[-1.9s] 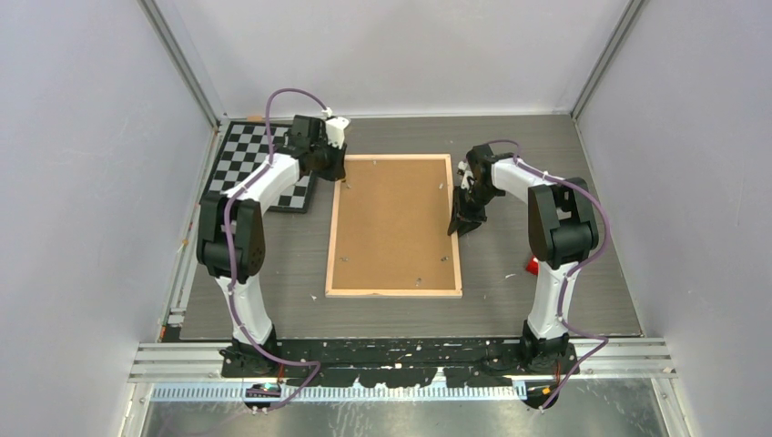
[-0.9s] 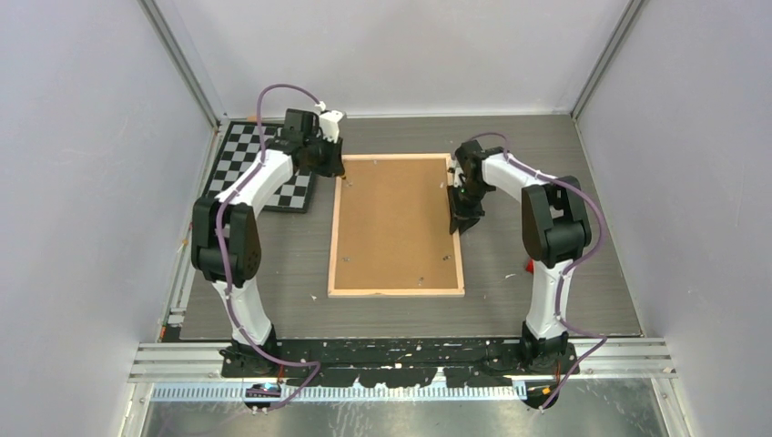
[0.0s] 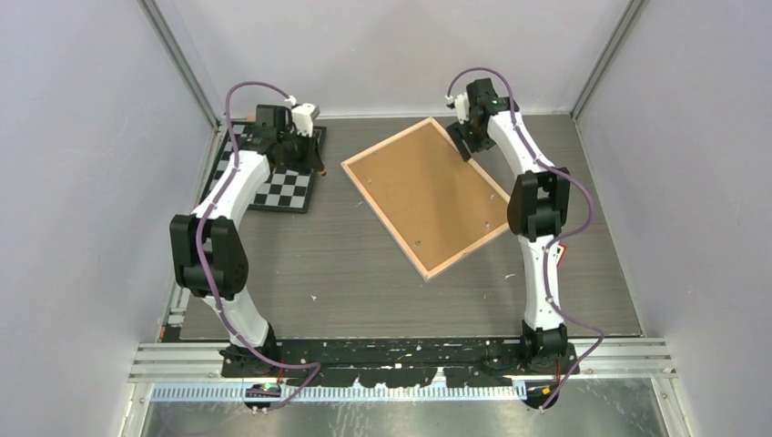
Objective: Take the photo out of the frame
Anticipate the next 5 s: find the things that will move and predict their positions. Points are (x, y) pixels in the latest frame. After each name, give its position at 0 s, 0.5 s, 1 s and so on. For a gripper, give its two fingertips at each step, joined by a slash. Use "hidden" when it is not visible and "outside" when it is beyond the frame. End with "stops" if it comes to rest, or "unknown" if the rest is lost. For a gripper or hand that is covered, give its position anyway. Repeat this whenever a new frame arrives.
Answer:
white wooden picture frame: (432, 197) (432, 197) (432, 197) (429, 198) (416, 208) (411, 222) (411, 222) (411, 222) (415, 212) (419, 203) (419, 203)
brown backing board: (432, 197) (432, 197) (432, 197) (429, 198) (416, 208) (411, 222) (411, 222) (411, 222) (415, 212) (419, 203) (419, 203)
orange-handled screwdriver: (318, 168) (297, 163) (286, 171) (283, 175) (283, 174) (291, 181) (308, 194) (325, 207) (335, 194) (344, 183) (343, 187)
robot's left gripper: (318, 166)/(322, 167) (294, 159)/(298, 159) (287, 168)/(291, 168) (276, 169)/(280, 168) (277, 168)/(281, 168) (285, 177)/(289, 178) (321, 201)/(324, 203) (324, 201)/(327, 203) (330, 189)/(333, 192) (347, 178)/(349, 181) (346, 184)/(347, 188)
robot's right gripper: (464, 160)/(484, 149) (387, 196)/(404, 184) (371, 208)/(384, 199) (374, 214)/(377, 210) (379, 246)/(380, 243) (396, 281)/(396, 271) (411, 274)/(415, 255) (423, 275)/(424, 269) (421, 252)/(422, 247) stops

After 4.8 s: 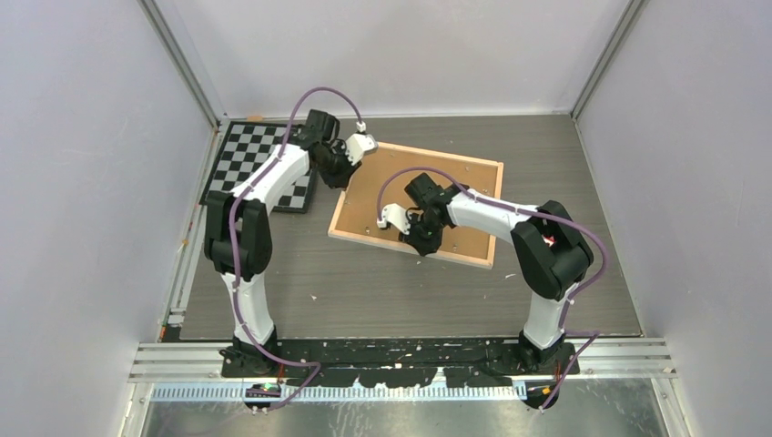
orange-handled screwdriver: (343, 186) (343, 190) (343, 193) (344, 194) (346, 194) (350, 194) (345, 192) (301, 214) (266, 239) stops
robot's left gripper: (346, 182)/(348, 185) (345, 187)/(346, 191) (345, 191)/(347, 195) (345, 191)/(348, 194) (348, 190)/(351, 192) (351, 189)/(354, 192) (355, 179)/(358, 181) (305, 202)/(308, 205) (263, 239)/(265, 242) (270, 233)/(273, 236) (266, 233)/(273, 238)
robot's right gripper: (423, 253)/(424, 248) (424, 252)/(424, 248) (424, 252)/(424, 248) (424, 252)/(424, 248) (424, 252)/(424, 248) (424, 252)/(424, 248) (418, 252)/(424, 232) (407, 214)/(425, 188) (425, 174)/(452, 159) (429, 178)/(457, 166) (430, 181)/(458, 170)

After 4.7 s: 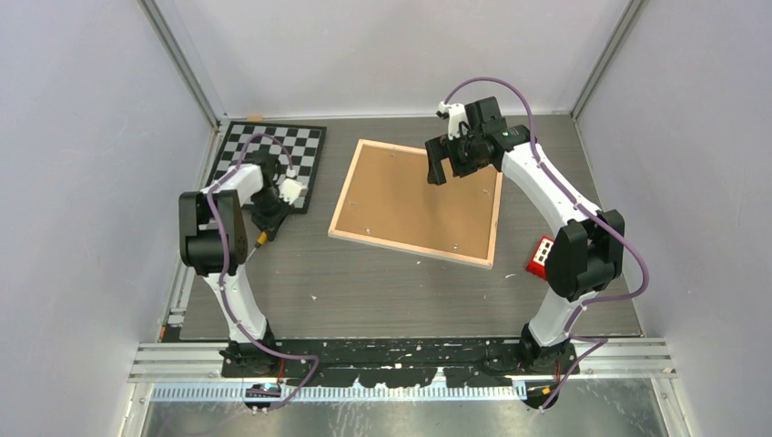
white wooden picture frame: (419, 203) (419, 203) (419, 203) (419, 203) (419, 203) (417, 201) (415, 198) (413, 195) (411, 192) (405, 185) (404, 185)
brown backing board: (419, 203) (419, 203) (419, 203) (419, 203) (419, 203) (417, 201) (415, 197) (413, 194) (411, 191) (406, 184) (406, 183)
robot's left gripper: (269, 235)/(272, 238) (263, 231)/(274, 238) (263, 217)/(284, 229) (326, 180)/(338, 207) (400, 235)/(397, 256) (402, 240)/(399, 250) (399, 244)/(399, 245) (398, 233)/(398, 235) (396, 227)/(396, 229) (389, 208)/(391, 236) (400, 207)/(398, 237)
robot's right gripper: (430, 181)/(458, 169) (429, 180)/(456, 169) (433, 178)/(460, 170) (463, 164)/(491, 168) (489, 183)/(514, 199) (490, 199)/(514, 217) (486, 206)/(509, 224) (479, 215)/(494, 232) (474, 213)/(480, 228) (473, 211)/(475, 218) (473, 212)/(475, 219)

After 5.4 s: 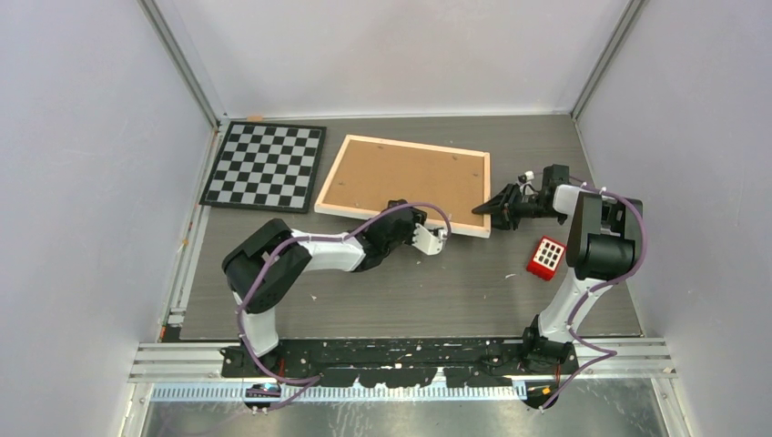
white wooden picture frame: (407, 185) (409, 178) (386, 191) (381, 214) (383, 219) (382, 197) (382, 192) (381, 189) (380, 189) (391, 184) (419, 182)
printed photo: hidden hidden hidden hidden hidden hidden hidden hidden hidden (393, 187) (417, 185)
robot's left gripper: (402, 201)/(401, 213) (405, 189)/(403, 196) (389, 172)/(387, 179) (374, 208)/(370, 216) (379, 205)/(374, 213) (374, 181)/(369, 188) (378, 179)/(374, 186) (379, 178)/(374, 185) (379, 175)/(375, 182) (387, 152)/(376, 192) (356, 83)/(376, 125)
robot's right gripper: (473, 213)/(476, 221) (474, 200)/(481, 223) (498, 183)/(507, 210) (497, 186)/(507, 211) (499, 193)/(514, 202) (494, 245)/(512, 222) (472, 258)/(483, 223) (447, 241)/(457, 211) (452, 227)/(456, 217) (452, 223)/(456, 215) (467, 201)/(472, 198)

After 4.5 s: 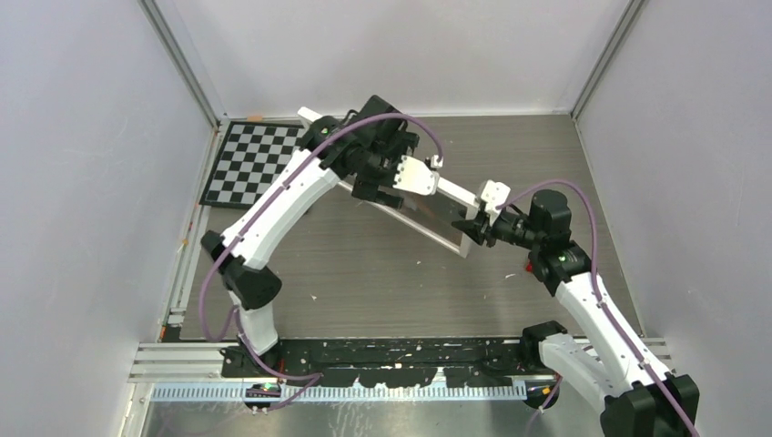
white wooden picture frame: (392, 183) (421, 182) (428, 181) (426, 196) (428, 198) (429, 200) (429, 200) (426, 223) (420, 228) stops
printed photo: (393, 187) (418, 185) (427, 184) (425, 198) (426, 199) (427, 200) (427, 200) (425, 223) (419, 229) stops
brown backing board: hidden hidden hidden hidden (427, 200) (427, 202) (427, 202) (425, 223) (419, 229) stops
robot's left gripper: (387, 149)/(376, 190) (356, 83)/(376, 126) (333, 90)/(360, 125) (315, 117)/(344, 139) (338, 140)/(362, 153) (354, 149)/(376, 158) (365, 160)/(380, 164) (350, 209)/(356, 211) (338, 241)/(346, 244) (333, 221)/(350, 226) (334, 231)/(350, 234)
robot's right gripper: (452, 222)/(457, 214) (468, 200)/(473, 198) (477, 201)/(480, 205) (481, 219)/(484, 226) (487, 223)/(492, 232) (489, 212)/(503, 234) (491, 214)/(507, 237) (489, 213)/(506, 236) (476, 213)/(500, 230) (480, 213)/(508, 224) (484, 232)/(504, 240)

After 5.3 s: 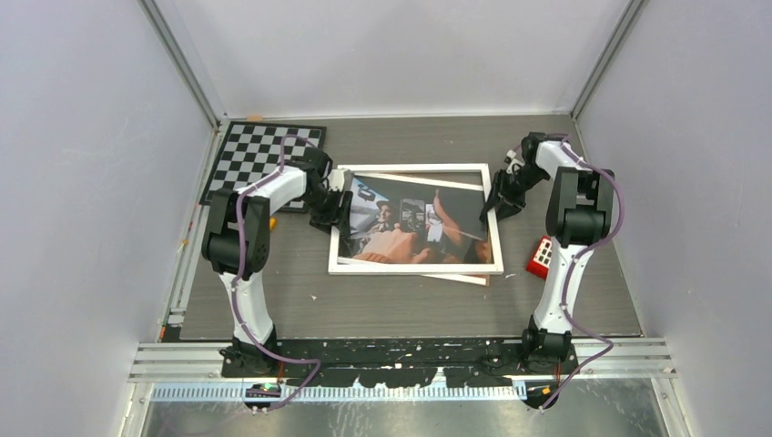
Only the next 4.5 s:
white wooden picture frame: (414, 218) (415, 213) (416, 207) (416, 203) stops
robot's left gripper: (335, 234)/(350, 235) (337, 230)/(346, 231) (337, 212)/(348, 214) (333, 192)/(356, 208) (425, 227)/(430, 258) (441, 233)/(445, 265) (439, 232)/(442, 264) (433, 232)/(436, 264) (425, 235)/(427, 267) (419, 237)/(422, 264)
robot's right gripper: (481, 214)/(491, 220) (482, 206)/(491, 211) (484, 205)/(492, 210) (479, 200)/(502, 211) (493, 218)/(516, 232) (498, 224)/(520, 240) stops

